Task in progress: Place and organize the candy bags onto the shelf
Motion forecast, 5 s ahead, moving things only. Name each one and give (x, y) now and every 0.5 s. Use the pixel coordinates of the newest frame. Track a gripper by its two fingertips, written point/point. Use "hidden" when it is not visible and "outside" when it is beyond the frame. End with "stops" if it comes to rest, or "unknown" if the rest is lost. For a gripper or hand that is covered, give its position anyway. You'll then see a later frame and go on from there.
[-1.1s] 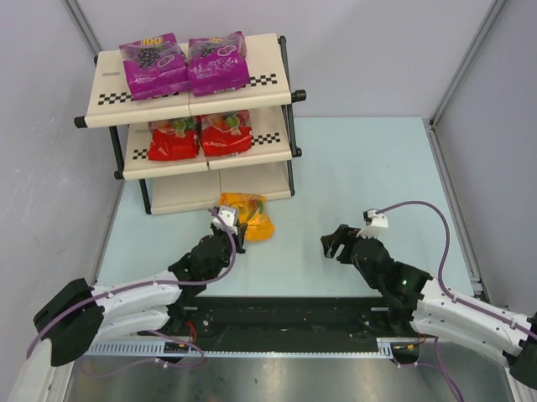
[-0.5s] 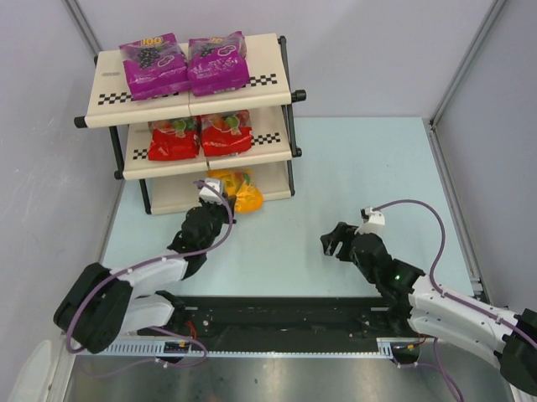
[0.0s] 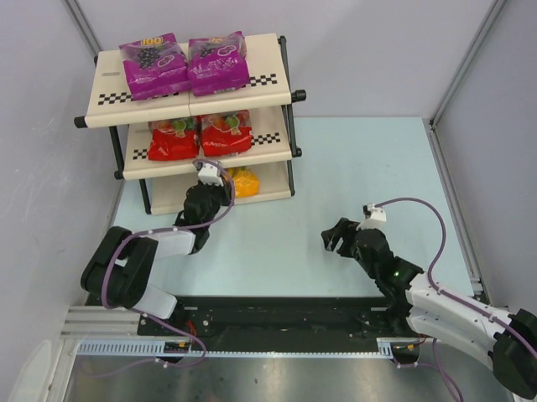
robot's left gripper: (231, 180)/(231, 180) (226, 177)/(229, 178) (202, 175)/(227, 172) (198, 200)/(221, 194) (188, 210)/(209, 202) (185, 213)/(207, 204) (183, 214)/(205, 205) (182, 216)/(203, 207) (174, 214)/(196, 205) (171, 213)/(193, 204) (169, 211)/(192, 202)
robot's right gripper: (323, 233)/(343, 236) (323, 233)/(342, 236) (321, 233)/(339, 235) (284, 221)/(288, 221) (261, 192)/(261, 192) (256, 164)/(256, 164) (246, 170)/(246, 170) (244, 176)/(244, 176) (247, 181)/(247, 181) (226, 163)/(226, 163) (215, 166)/(215, 166)

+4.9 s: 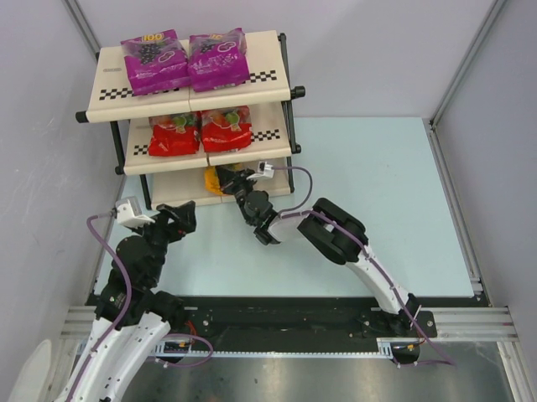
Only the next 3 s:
robot's left gripper: (169, 210)/(192, 201) (168, 210)/(191, 202) (168, 210)/(191, 202) (167, 211)/(191, 202) (161, 210)/(186, 201) (157, 221)/(184, 212) (153, 230)/(180, 221)
robot's right gripper: (219, 165)/(219, 165) (216, 163)/(216, 163) (221, 172)/(221, 172) (224, 180)/(224, 180) (230, 187)/(230, 187) (237, 230)/(261, 226) (323, 238)/(348, 240)

